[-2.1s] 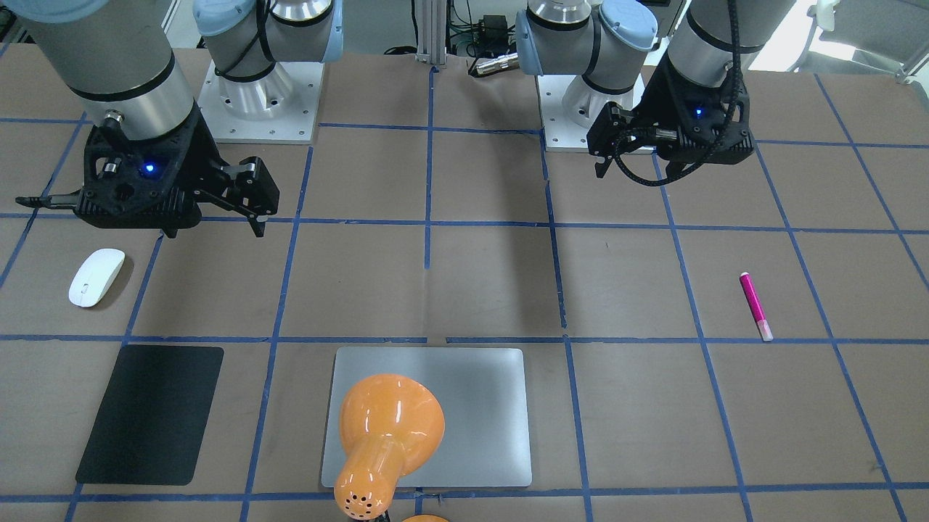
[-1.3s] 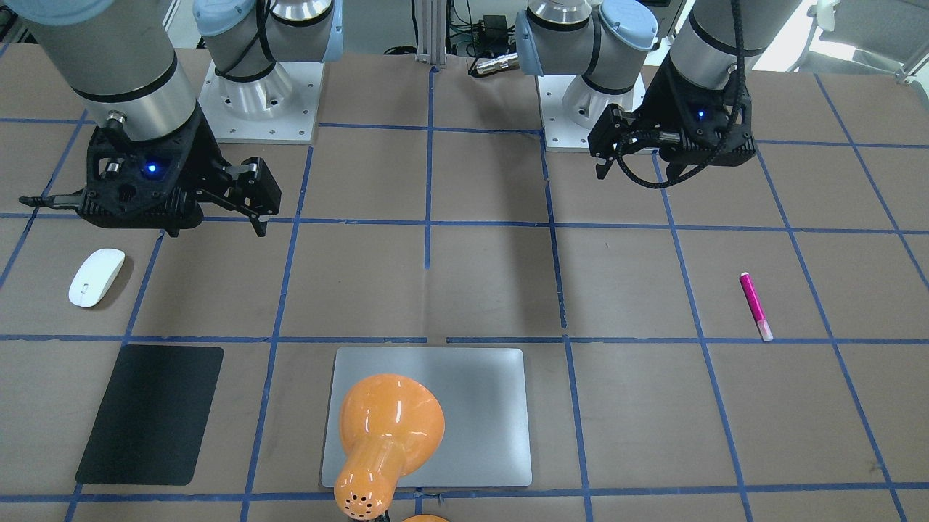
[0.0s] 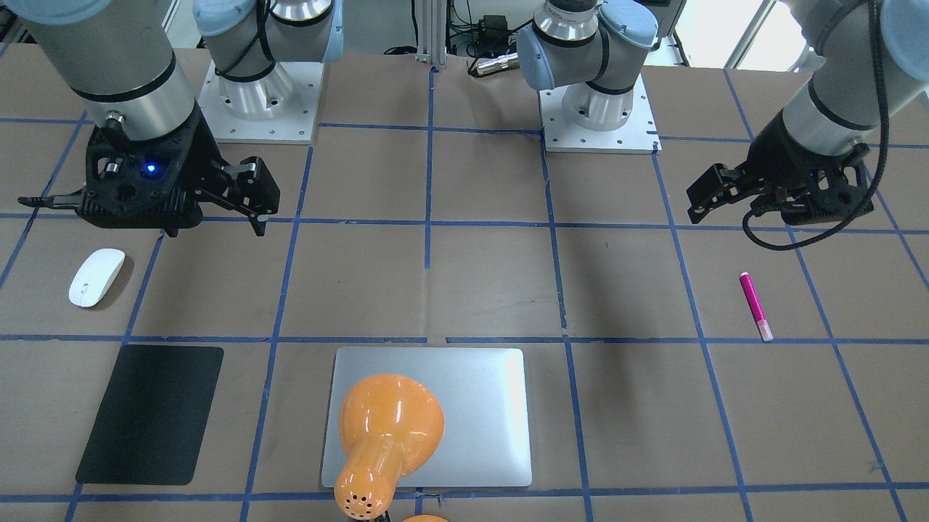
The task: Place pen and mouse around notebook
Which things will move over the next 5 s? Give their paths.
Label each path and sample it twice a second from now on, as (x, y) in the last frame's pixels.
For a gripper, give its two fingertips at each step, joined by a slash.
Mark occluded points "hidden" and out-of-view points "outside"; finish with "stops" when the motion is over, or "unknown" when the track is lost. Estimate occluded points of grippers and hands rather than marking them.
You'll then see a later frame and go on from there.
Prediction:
white computer mouse: (97, 277) (97, 277) (97, 277) (97, 277) (97, 277) (97, 277) (97, 277) (97, 277) (97, 277) (97, 313) (97, 363)
pink pen: (755, 306) (755, 306) (755, 306) (755, 306) (755, 306) (755, 306) (756, 305) (761, 302) (793, 294) (752, 296) (680, 301)
robot's left gripper: (749, 212)/(692, 218) (795, 232)/(738, 235) (823, 261)/(772, 262) (803, 285)/(755, 286) (785, 292)/(742, 294) (779, 301)/(738, 303) (767, 307)/(743, 308) (766, 303)/(758, 303) (805, 295)/(797, 297) (781, 293)/(774, 298) (697, 305)/(691, 311)
robot's right gripper: (260, 231)/(181, 231) (214, 241)/(136, 237) (110, 261)/(38, 251) (65, 275)/(2, 268) (102, 294)/(50, 288) (120, 288)/(71, 282) (122, 278)/(72, 272) (123, 279)/(76, 273) (121, 278)/(85, 274) (106, 283)/(72, 279) (99, 331)/(56, 330)

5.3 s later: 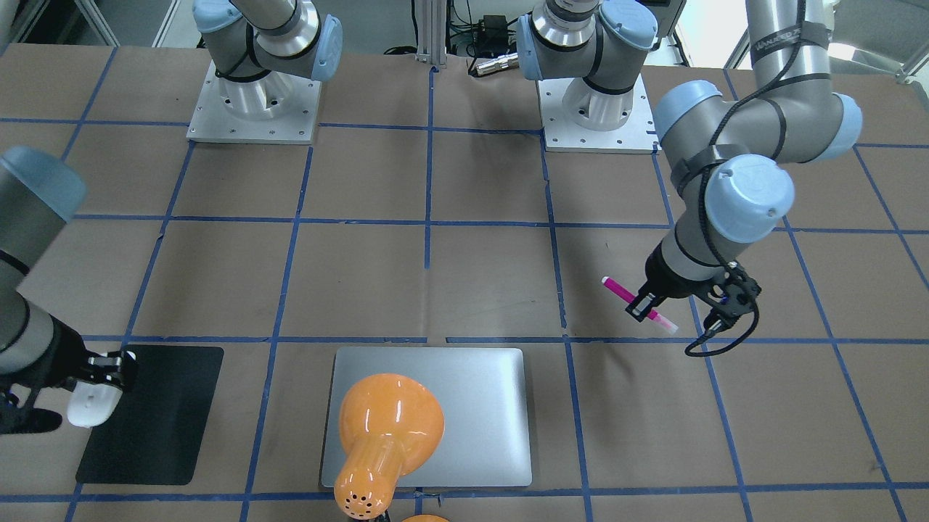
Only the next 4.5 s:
white computer mouse: (97, 391) (117, 394) (136, 396) (152, 397) stops
pink pen: (639, 304) (575, 299) (512, 293) (453, 290) (441, 294) (433, 296) stops
robot's left gripper: (642, 304)/(636, 311) (563, 294)/(558, 301) (504, 282)/(500, 291) (457, 287)/(455, 295) (433, 294)/(431, 303) (430, 296)/(429, 304) (434, 288)/(429, 310) (467, 279)/(443, 320) (527, 299)/(478, 319) (624, 279)/(565, 284)
robot's right gripper: (129, 385)/(85, 385) (170, 409)/(130, 411) (182, 393)/(144, 394) (179, 394)/(130, 395) (172, 397)/(107, 398) (214, 331)/(136, 338) (249, 227)/(167, 236) (250, 243)/(170, 249) (253, 231)/(173, 236) (243, 225)/(160, 224)

